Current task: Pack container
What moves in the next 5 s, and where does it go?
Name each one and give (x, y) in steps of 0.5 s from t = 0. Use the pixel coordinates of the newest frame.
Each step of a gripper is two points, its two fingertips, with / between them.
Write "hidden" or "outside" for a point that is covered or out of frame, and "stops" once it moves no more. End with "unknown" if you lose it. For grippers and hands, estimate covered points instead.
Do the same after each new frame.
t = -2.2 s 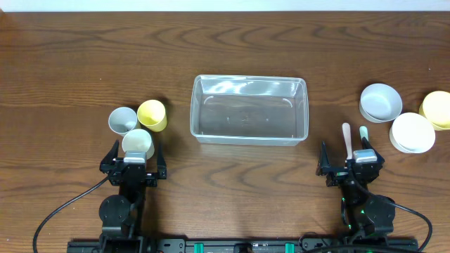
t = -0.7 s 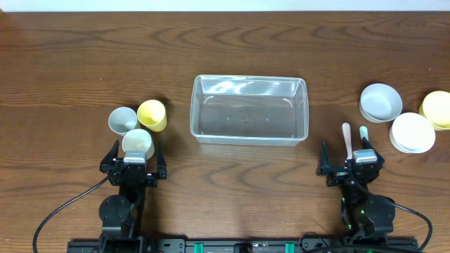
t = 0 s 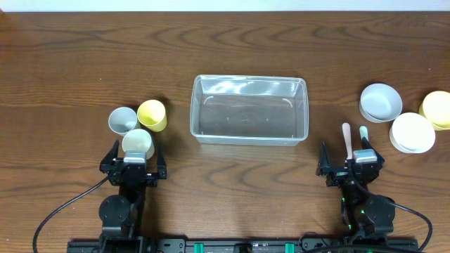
yellow cup: (152, 115) (152, 115) (152, 115) (152, 115) (152, 115) (152, 115) (151, 115) (157, 103) (176, 74) (207, 90) (213, 101)
robot's left gripper: (120, 142)/(158, 144) (120, 144)/(158, 143) (113, 135)/(151, 128) (123, 140)/(161, 130) (131, 106)/(167, 100) (148, 115)/(179, 112) (160, 118)/(165, 117) (164, 115)/(164, 115) (194, 78)/(195, 78) (224, 103)/(225, 103) (221, 106)/(221, 106)
robot's right gripper: (322, 142)/(362, 139) (322, 142)/(361, 139) (325, 135)/(364, 134) (326, 122)/(366, 122) (323, 122)/(362, 122) (321, 124)/(358, 124) (321, 125)/(358, 126) stops

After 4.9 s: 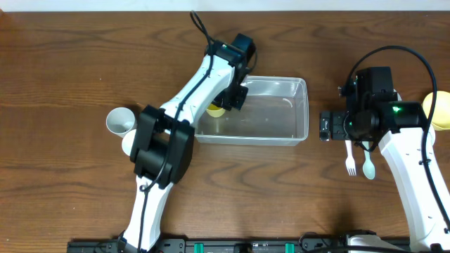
yellow cup: (215, 102) (207, 98) (207, 98) (207, 98) (207, 98) (207, 98) (207, 98) (207, 98) (207, 98) hidden hidden
grey cup: (122, 122) (122, 122) (122, 122) (122, 122) (122, 122) (122, 122) (122, 118) (120, 112) hidden (206, 122) (209, 125)
robot's left gripper: (224, 107)/(225, 108) (209, 102)/(223, 107) (180, 74)/(205, 82) (104, 99)/(129, 90) (121, 123)/(144, 114) (131, 124)/(142, 119) (134, 113)/(135, 112) (144, 83)/(145, 83) (214, 109)/(215, 109) (219, 125)/(219, 126) (218, 130)/(221, 131)

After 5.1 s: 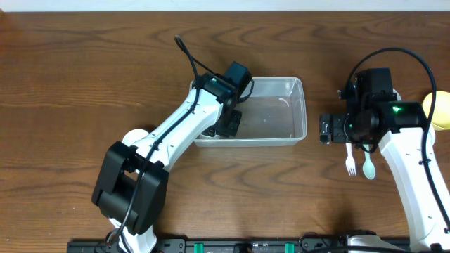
white cup: (138, 144) (138, 144) (138, 144) (138, 144) (138, 144) (138, 144) hidden hidden hidden (231, 98) (230, 98)
robot's left gripper: (215, 129)/(224, 131) (211, 130)/(224, 134) (146, 95)/(174, 95) (138, 133)/(161, 127) (138, 145)/(158, 138) (149, 143)/(154, 142) (151, 143)/(151, 142) (196, 76)/(196, 76) (245, 100)/(246, 100) (245, 106)/(246, 106) (232, 101)/(243, 107)

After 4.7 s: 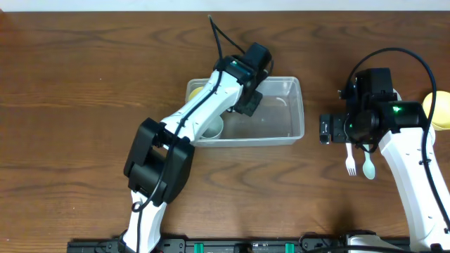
grey bowl: (380, 103) (380, 103) hidden (380, 103) (380, 103) (379, 99) (377, 89) (375, 78) hidden (272, 98) (274, 103)
robot's left gripper: (240, 105)/(240, 105) (230, 102)/(243, 109) (198, 77)/(223, 88) (106, 87)/(135, 80) (114, 108)/(140, 100) stops
robot's right gripper: (321, 131)/(359, 132) (321, 131)/(359, 132) (321, 132)/(359, 133) (356, 75)/(399, 80) (351, 95)/(386, 98) (353, 106)/(368, 107) (361, 104)/(361, 104) (356, 85)/(356, 85) (278, 70)/(278, 70) (255, 107)/(255, 107) (255, 110)/(264, 104)

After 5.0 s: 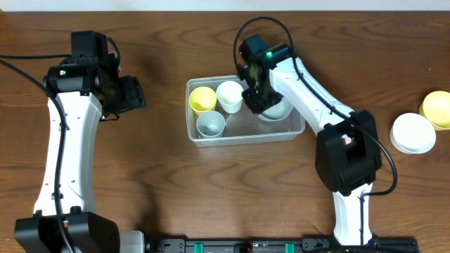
white bowl: (412, 133) (412, 133) (412, 133) (412, 133) (412, 133) (411, 140) (387, 129) (308, 105) (276, 96) (275, 99) (273, 101)
robot's right gripper: (255, 110)/(264, 104) (256, 103)/(271, 95) (388, 61)/(421, 71) (396, 113)/(421, 129) (384, 128)/(401, 138) (393, 133)/(393, 133) (378, 101)/(378, 101) (275, 78)/(275, 78) (255, 108)/(255, 108) (259, 108)/(259, 108) (257, 110)/(269, 103)

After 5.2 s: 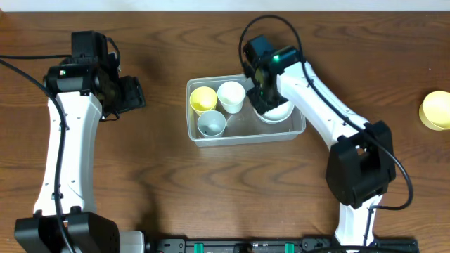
yellow bowl: (440, 110) (440, 110) (440, 110) (440, 111) (438, 115) (413, 102) (349, 62) (285, 83) (279, 93) (275, 100) (274, 101)
robot's right gripper: (261, 106)/(274, 100) (404, 48)/(437, 62) (436, 90)/outside (411, 105)/(435, 120) (417, 114)/(422, 116) (422, 86)/(422, 86) (309, 59)/(309, 59) (266, 93)/(266, 93) (262, 101)/(270, 97) (257, 102)/(274, 94) (336, 63)/(369, 66)

